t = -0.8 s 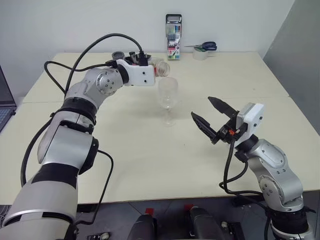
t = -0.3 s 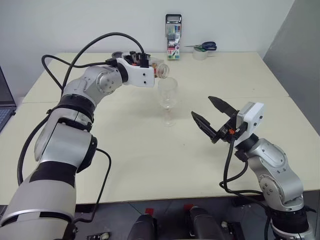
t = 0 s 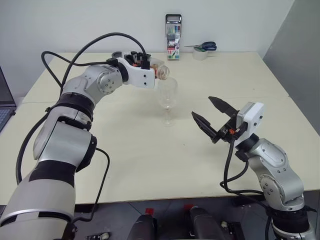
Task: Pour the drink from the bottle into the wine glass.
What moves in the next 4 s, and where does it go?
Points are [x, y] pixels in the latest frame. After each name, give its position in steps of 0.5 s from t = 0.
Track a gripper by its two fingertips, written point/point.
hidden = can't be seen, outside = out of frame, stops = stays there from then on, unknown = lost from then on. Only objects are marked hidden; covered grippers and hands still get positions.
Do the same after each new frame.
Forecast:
clear plastic drink bottle: [143, 65] [142, 63] [142, 60] [142, 58] [141, 56] [142, 53] [138, 56] [123, 78] [108, 101]
left gripper: [146, 54]/[142, 70] [146, 52]/[141, 67] [146, 50]/[140, 65] [146, 48]/[140, 63] [145, 46]/[138, 61] [143, 42]/[140, 57] [135, 45]/[139, 59] [117, 72]/[128, 79] [99, 100]/[117, 98]
right gripper: [191, 112]/[209, 97] [193, 112]/[210, 97] [193, 112]/[210, 97] [195, 110]/[211, 96] [195, 110]/[211, 96] [196, 109]/[212, 95] [195, 113]/[211, 98] [192, 128]/[205, 110] [190, 143]/[199, 122]

